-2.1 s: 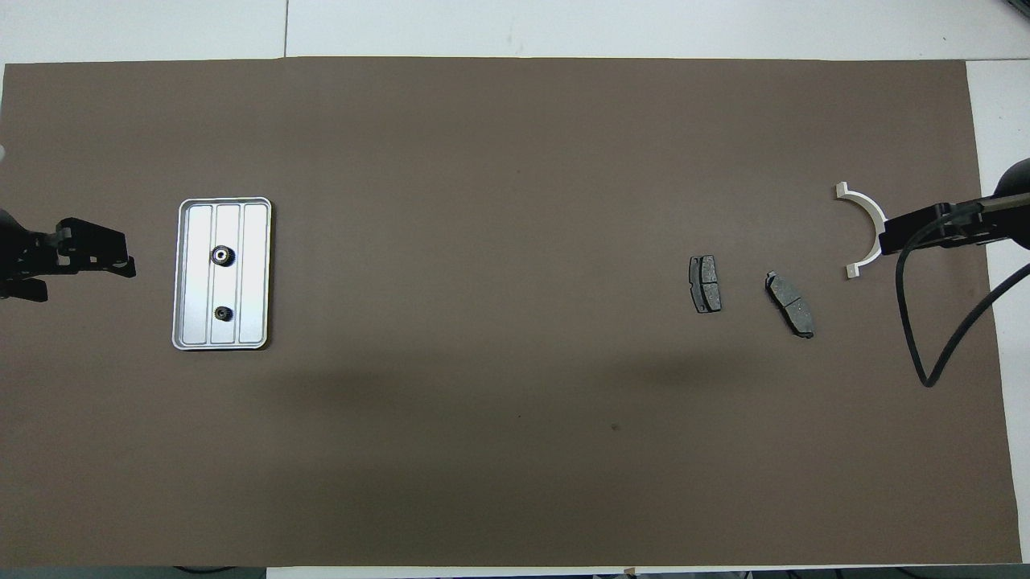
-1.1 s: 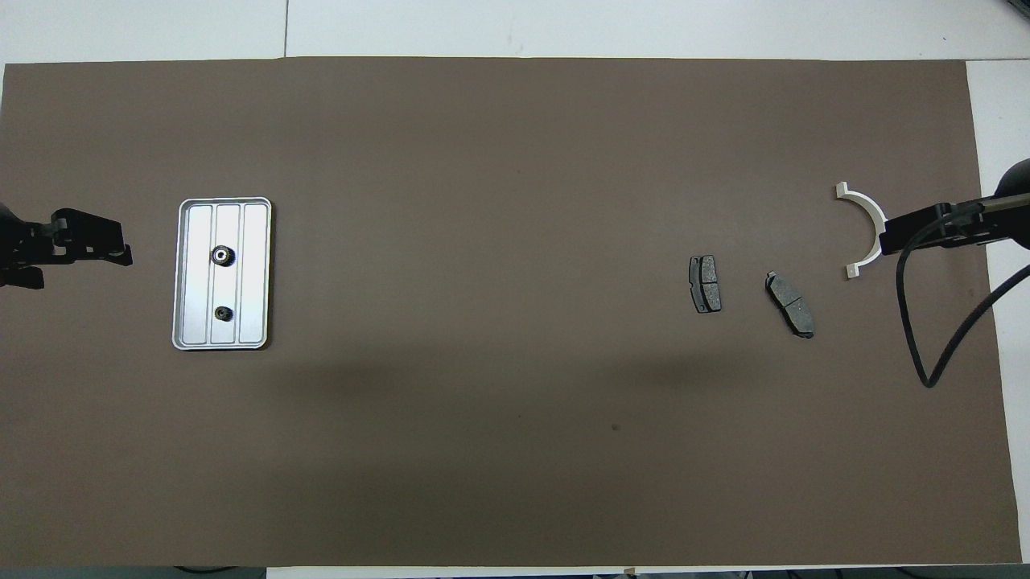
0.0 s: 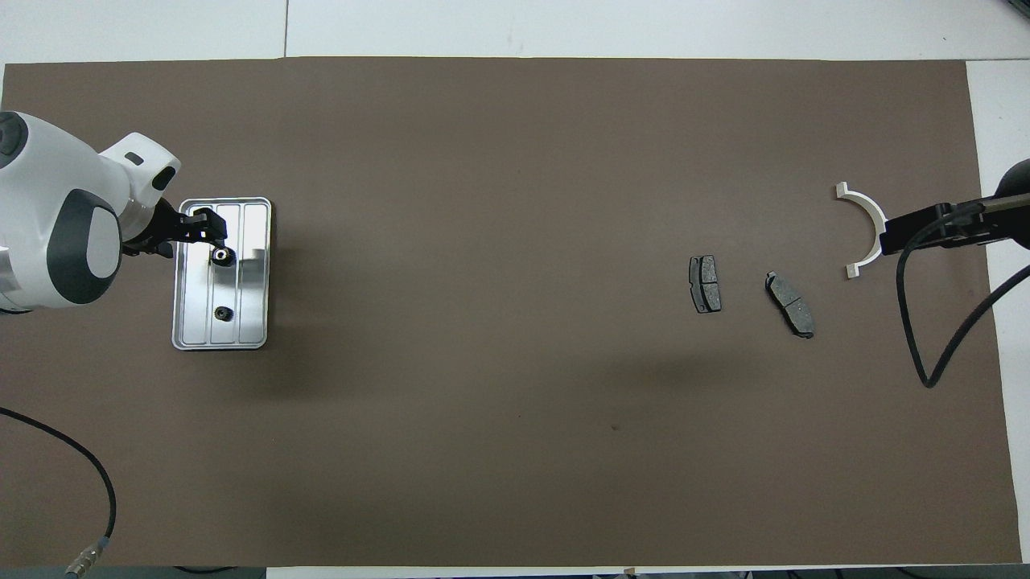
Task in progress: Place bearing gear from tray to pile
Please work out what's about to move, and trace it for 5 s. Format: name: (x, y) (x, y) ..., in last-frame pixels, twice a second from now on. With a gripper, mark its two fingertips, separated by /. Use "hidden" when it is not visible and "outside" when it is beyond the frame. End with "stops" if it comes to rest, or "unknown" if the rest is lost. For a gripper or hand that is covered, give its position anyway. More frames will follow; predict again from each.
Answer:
larger black bearing gear: (222, 254) (222, 254) (222, 254) (222, 253) (222, 251) hidden hidden hidden hidden (459, 286) (459, 286)
robot's left gripper: (216, 239)/(166, 248) (231, 246)/(185, 256) (237, 250)/(197, 260) (231, 252)/(207, 259) (245, 232)/(225, 240) (429, 243)/(411, 255) (466, 271)/(449, 282) (465, 277)/(448, 288) (473, 272)/(442, 294) (370, 248)/(316, 275) (231, 272)/(174, 284)
robot's right gripper: (978, 233)/(889, 243) (978, 233)/(889, 243) (978, 233)/(888, 243) (978, 233)/(888, 243) (978, 233)/(888, 243) (978, 233)/(888, 243) (976, 236)/(886, 244) (970, 239)/(880, 244) (959, 241)/(869, 244) (881, 255)/(794, 248) (697, 286)/(625, 260)

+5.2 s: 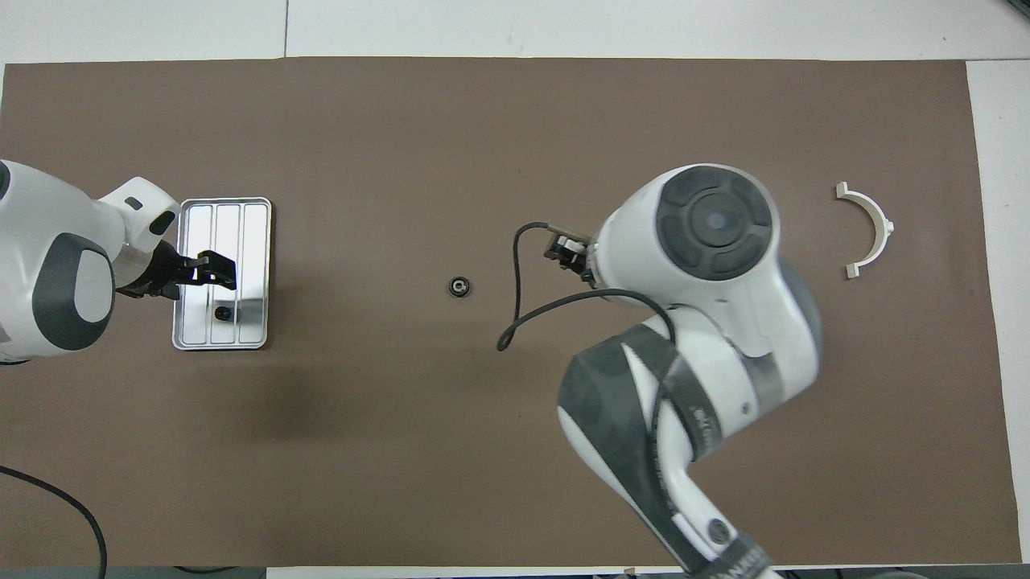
smaller black bearing gear: (224, 312) (224, 312) (224, 312) (224, 312) (224, 312) (222, 311) (200, 290) (216, 278) (232, 266) (243, 257) hidden
robot's left gripper: (227, 279)/(174, 290) (240, 300)/(193, 309) (237, 309)/(196, 318) (237, 305)/(198, 314) (237, 309)/(203, 316) (226, 313)/(212, 317) (214, 276)/(200, 282) (222, 268)/(207, 274) (225, 267)/(211, 273) (278, 245)/(264, 253) (419, 240)/(406, 248)
robot's right gripper: (633, 290)/(573, 262) (512, 313)/(459, 285) (492, 300)/(444, 274) (492, 300)/(444, 274) (479, 307)/(436, 285) (477, 302)/(440, 283) (474, 298)/(444, 283) (473, 289)/(455, 280) (505, 268)/(487, 259) (677, 186)/(651, 185) (761, 166)/(739, 169)

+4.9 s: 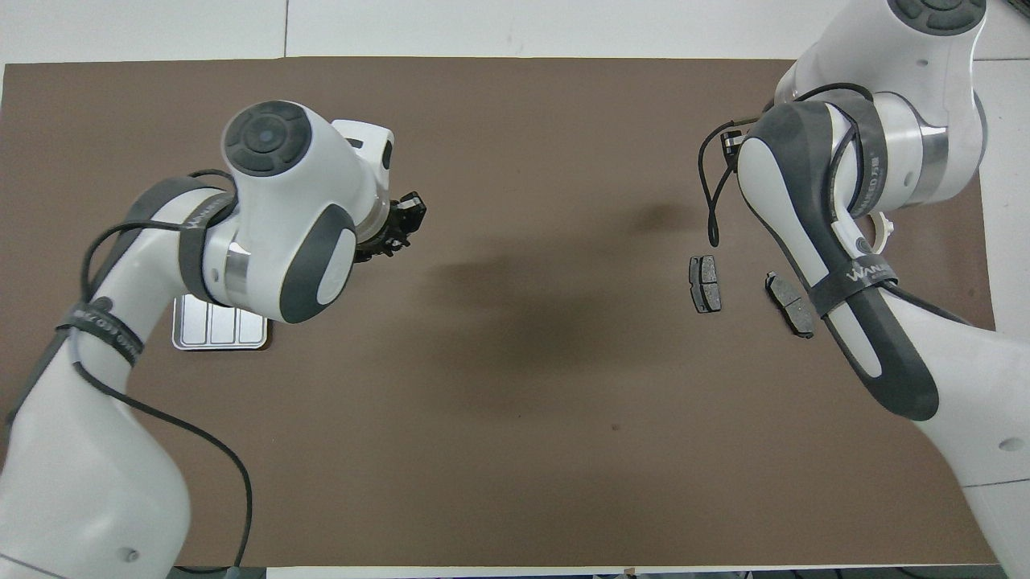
robot's left gripper: (408, 238)/(395, 247) (449, 243)/(437, 251) (455, 264)/(443, 271) (455, 266)/(443, 273) (455, 244)/(416, 271) (266, 208)/(207, 250) (124, 250)/(51, 288) (123, 256)/(49, 290) (107, 266)/(29, 292) (88, 271)/(8, 295) (99, 268)/(16, 290)
robot's right gripper: (762, 163)/(739, 167) (766, 171)/(746, 176) (766, 165)/(746, 171) (774, 165)/(727, 178) (727, 182)/(664, 188) (601, 243)/(539, 226) (503, 292)/(451, 267) (486, 282)/(436, 259) (484, 282)/(439, 261) (477, 279)/(446, 264) (467, 273)/(454, 267)

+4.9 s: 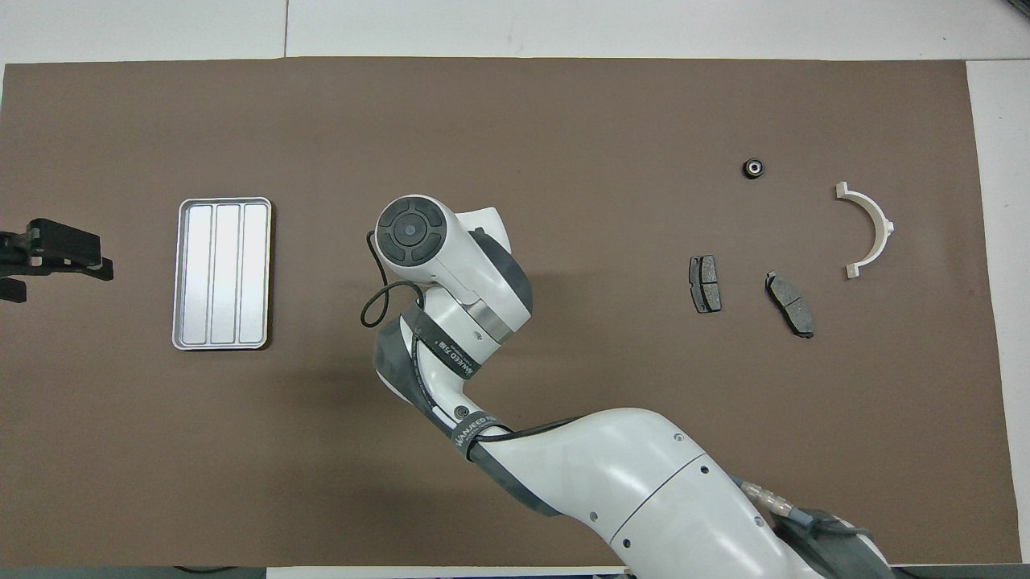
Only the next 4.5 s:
robot's right gripper: (467, 273)/(454, 267) (499, 253)/(486, 248) (671, 159)/(654, 159) (719, 171)/(705, 172) (710, 179)/(697, 180) (719, 175)/(686, 178) (760, 155)/(702, 159) (824, 149)/(758, 156) (932, 176)/(848, 185) (1011, 233)/(915, 241)

